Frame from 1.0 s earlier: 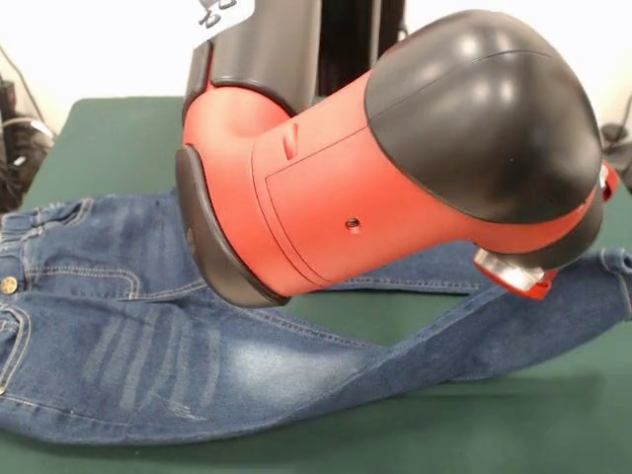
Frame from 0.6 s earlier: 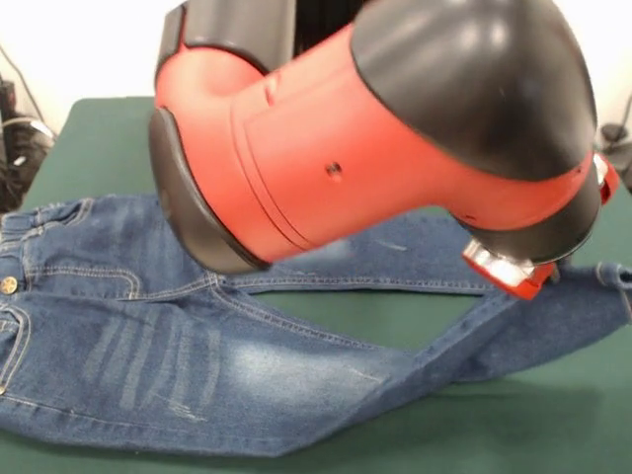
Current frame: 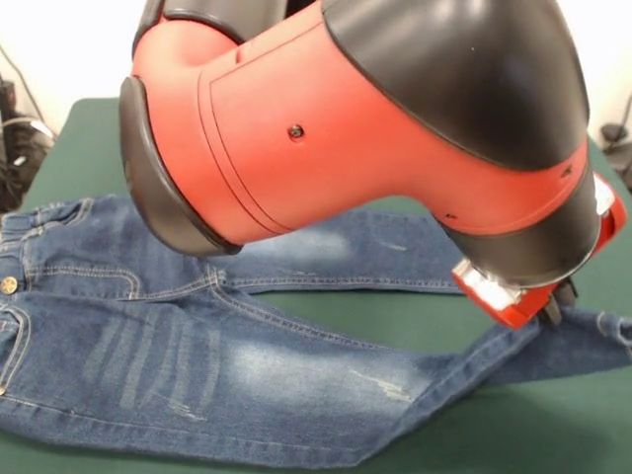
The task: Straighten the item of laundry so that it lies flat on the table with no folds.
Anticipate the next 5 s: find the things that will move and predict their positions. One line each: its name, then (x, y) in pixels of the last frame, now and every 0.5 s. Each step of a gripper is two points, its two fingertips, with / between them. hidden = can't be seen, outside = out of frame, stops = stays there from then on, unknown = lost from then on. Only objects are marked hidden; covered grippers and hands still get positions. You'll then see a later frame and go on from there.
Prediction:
blue denim jeans: (255, 319) (255, 325) (255, 331) (258, 336) (261, 340) stops
gripper: (574, 309)/(574, 309) (565, 361)/(565, 361) (571, 451)/(571, 451) outside outside outside outside outside outside outside outside

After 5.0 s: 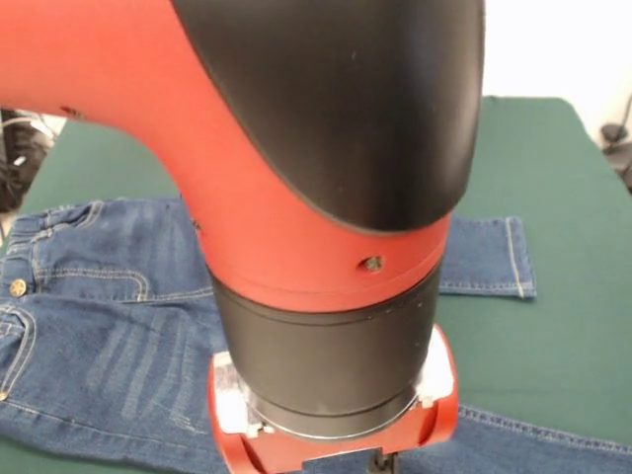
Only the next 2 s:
gripper: outside outside (493, 456)/(414, 472) (450, 333)/(388, 343) (435, 310)/(376, 318)

